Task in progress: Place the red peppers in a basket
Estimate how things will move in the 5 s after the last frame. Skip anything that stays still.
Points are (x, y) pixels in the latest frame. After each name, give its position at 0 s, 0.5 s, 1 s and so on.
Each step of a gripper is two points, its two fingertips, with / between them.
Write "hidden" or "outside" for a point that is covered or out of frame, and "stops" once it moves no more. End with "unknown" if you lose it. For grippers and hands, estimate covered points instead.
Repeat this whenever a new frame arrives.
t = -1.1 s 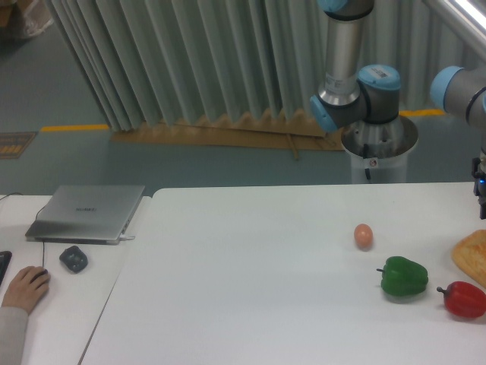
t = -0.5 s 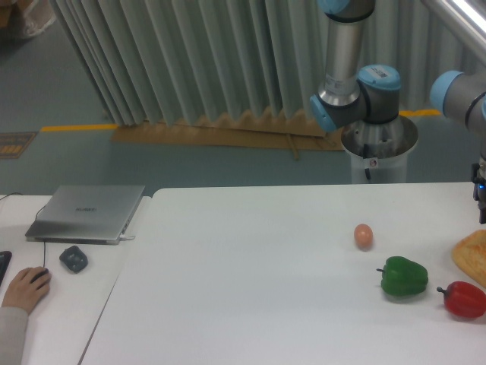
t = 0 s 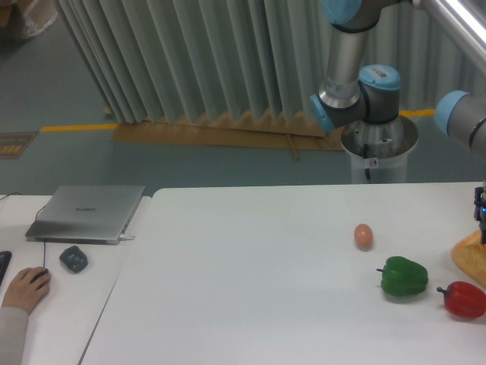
red bell pepper: (465, 300) (465, 300) (465, 300) (465, 300) (464, 299) (463, 296) (461, 293) (460, 280) (469, 265) hidden hidden
gripper: outside outside (484, 310)/(459, 276) (480, 307)/(457, 272) (476, 309)/(454, 274) (477, 302)/(463, 282) (477, 300)/(464, 280) (468, 284)/(458, 268) outside/(475, 249) outside outside

